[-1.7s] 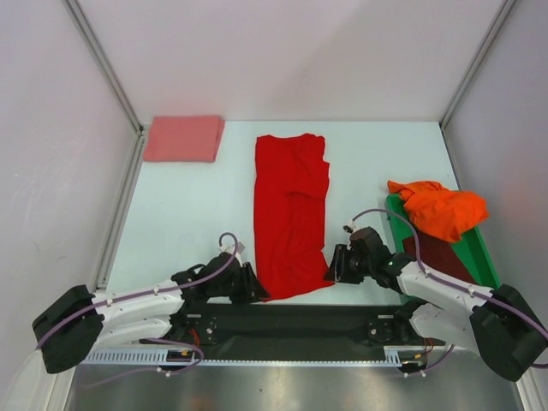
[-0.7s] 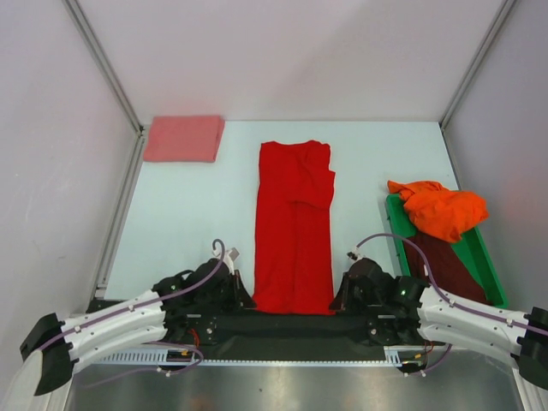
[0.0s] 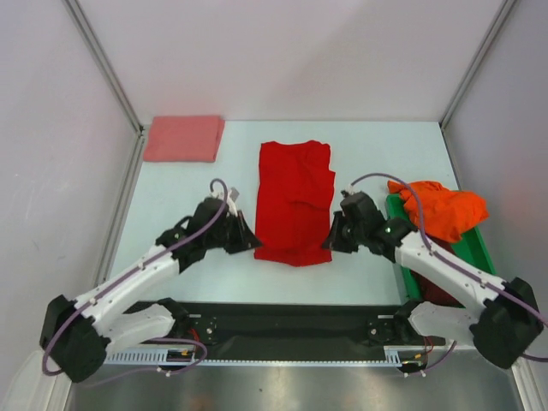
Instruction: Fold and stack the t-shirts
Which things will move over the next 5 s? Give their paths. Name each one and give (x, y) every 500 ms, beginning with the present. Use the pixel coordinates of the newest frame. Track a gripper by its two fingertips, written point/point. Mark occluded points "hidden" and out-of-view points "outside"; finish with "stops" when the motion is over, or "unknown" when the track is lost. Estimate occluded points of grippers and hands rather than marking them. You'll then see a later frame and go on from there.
robot's left gripper: (261, 244)/(261, 244) (266, 216)/(266, 216) (264, 205)/(264, 205) (247, 198)/(259, 195) (277, 213)/(279, 213) (276, 209)/(277, 209) (269, 207)/(272, 206) (271, 243)/(274, 242) (258, 256)/(269, 252) (257, 253)/(274, 245) (264, 250)/(274, 245)
robot's right gripper: (323, 247)/(323, 247) (325, 212)/(325, 212) (323, 209)/(323, 209) (323, 199)/(339, 201) (310, 213)/(311, 213) (316, 205)/(317, 205) (323, 198)/(325, 199) (320, 240)/(321, 241) (333, 240)/(342, 243) (331, 241)/(345, 245) (331, 239)/(338, 241)

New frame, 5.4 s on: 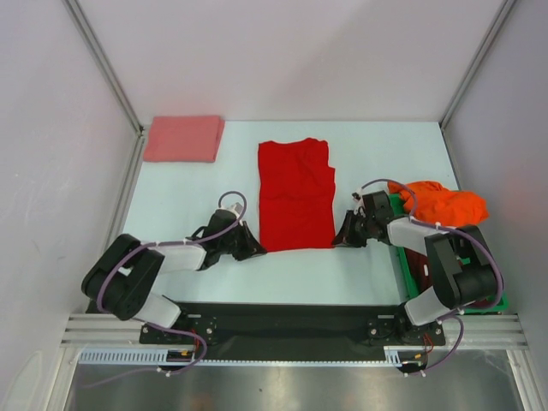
red t-shirt: (296, 195) (293, 212) (293, 207) (292, 199) (293, 195) (293, 191) (292, 188) (293, 186) (291, 180) stops
robot's left gripper: (265, 251)/(265, 251) (263, 274)/(263, 274) (256, 218)/(256, 218) (261, 179)/(261, 179) (265, 174)/(265, 174) (259, 167)/(259, 167) (248, 156)/(254, 153) (280, 185)/(282, 184) (263, 168)/(265, 166) (256, 164)/(263, 157) (252, 164)/(261, 158)
robot's right gripper: (333, 244)/(333, 244) (331, 263)/(331, 263) (333, 215)/(333, 215) (326, 177)/(326, 177) (323, 170)/(323, 170) (319, 158)/(324, 161) (323, 163)/(332, 166) (303, 169)/(306, 170) (310, 154)/(312, 156) (314, 149)/(319, 153) (317, 154)/(323, 157)

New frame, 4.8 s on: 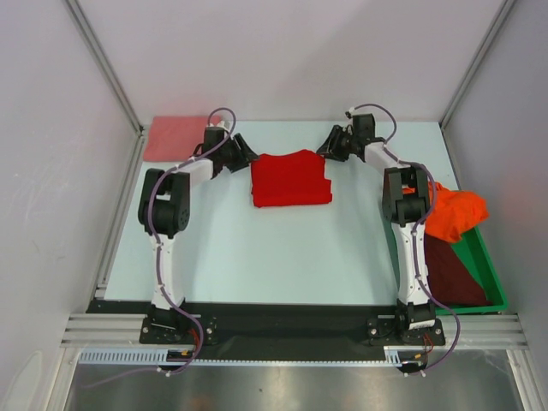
robot's left gripper: (249, 164)/(259, 158) (254, 160)/(263, 155) (257, 159)/(262, 156) (257, 159)/(262, 157) (258, 159)/(262, 157) (259, 158)/(261, 157) (260, 158)/(261, 157) (260, 161)/(260, 161) (257, 144)/(257, 144) (258, 145)/(258, 145) (247, 145)/(255, 139)
robot's right gripper: (317, 153)/(324, 156) (314, 155)/(321, 157) (314, 156)/(323, 158) (311, 156)/(323, 158) (311, 155)/(325, 155) (307, 152)/(320, 152) (308, 156)/(318, 155) (314, 155)/(314, 155) (316, 135)/(316, 135) (314, 147)/(314, 147) (318, 142)/(322, 143)

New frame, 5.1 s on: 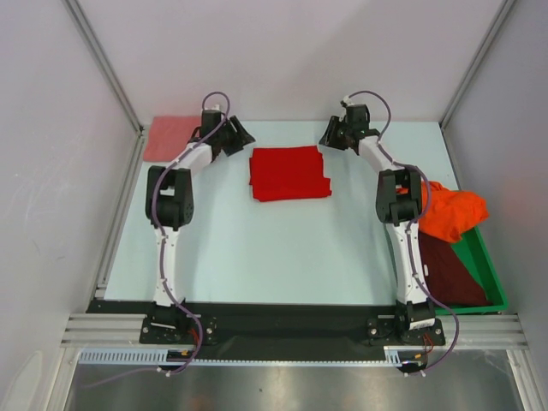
robot's left gripper: (243, 147)/(254, 140) (235, 172)/(252, 162) (229, 200)/(244, 190) (226, 193)/(240, 182) (221, 187)/(235, 176) (221, 199)/(234, 184) (208, 212)/(219, 192) (190, 220)/(199, 197) (211, 206)/(220, 184) (248, 191)/(255, 169) (261, 191)/(267, 169)
robot's right gripper: (320, 143)/(326, 144) (305, 150)/(319, 153) (282, 181)/(286, 183) (253, 198)/(255, 199) (251, 188)/(259, 189) (270, 201)/(289, 182) (276, 218)/(281, 194) (267, 202)/(268, 190) (269, 197)/(270, 195) (270, 187)/(271, 185) (266, 181)/(267, 180)

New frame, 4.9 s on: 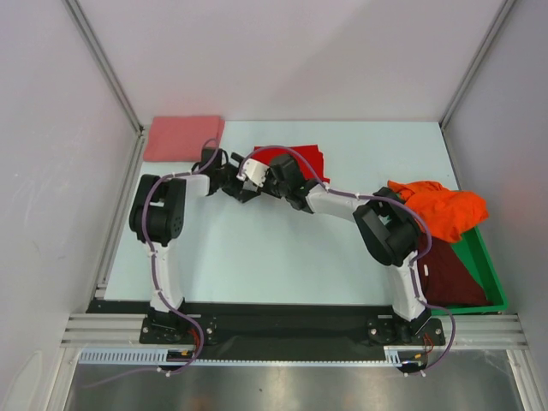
red t-shirt: (289, 171) (285, 167) (274, 153) (236, 129) (224, 126) (212, 110) (202, 105) (197, 125) (192, 130) (191, 136) (188, 136)
robot's left gripper: (260, 193)/(266, 170) (264, 176)/(265, 175) (260, 141)/(260, 141) (235, 110)/(235, 110) (221, 109)/(221, 109) (210, 92)/(210, 92) (200, 87)/(200, 87) (189, 109)/(189, 109) (175, 112)/(175, 112) (169, 122)/(169, 122) (164, 126)/(165, 126)
robot's right gripper: (267, 183)/(268, 182) (267, 187)/(269, 181) (283, 183)/(308, 166) (299, 227)/(323, 212) (299, 228)/(324, 214) (299, 231)/(323, 217) (298, 233)/(322, 220) (294, 232)/(318, 220) (292, 234)/(315, 221) (287, 233)/(310, 220) (284, 231)/(307, 219)

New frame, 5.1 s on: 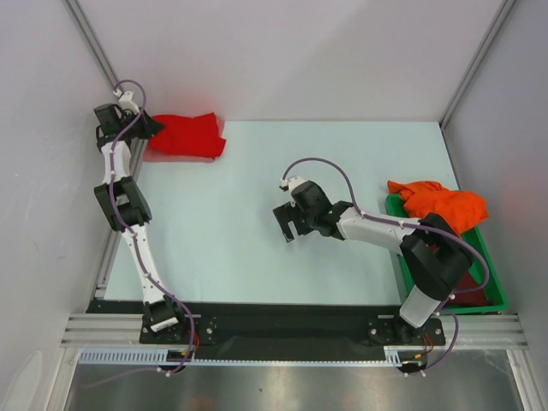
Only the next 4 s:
green plastic bin: (442, 253) (442, 253) (442, 253) (442, 253) (442, 253) (438, 253) (424, 228) (416, 200) (417, 193)
orange t-shirt: (441, 209) (441, 209) (441, 209) (441, 209) (441, 209) (441, 209) (432, 190) (423, 168) (422, 162)
maroon t-shirt: (442, 271) (442, 271) (442, 271) (442, 271) (442, 271) (437, 271) (416, 245) (406, 216) (408, 210)
robot's left gripper: (163, 126)/(163, 126) (154, 128)/(156, 128) (140, 132)/(152, 129) (148, 108)/(172, 101) (235, 172)/(258, 171) (246, 203)/(267, 208) (238, 209)/(260, 214) (237, 212)/(259, 216) (231, 213)/(255, 215)
robot's right gripper: (284, 232)/(307, 219) (283, 232)/(306, 220) (283, 232)/(306, 220) (295, 230)/(319, 225) (352, 194)/(380, 201) (384, 209)/(399, 213) (384, 189)/(385, 189) (375, 154)/(385, 153) (347, 150)/(377, 150)

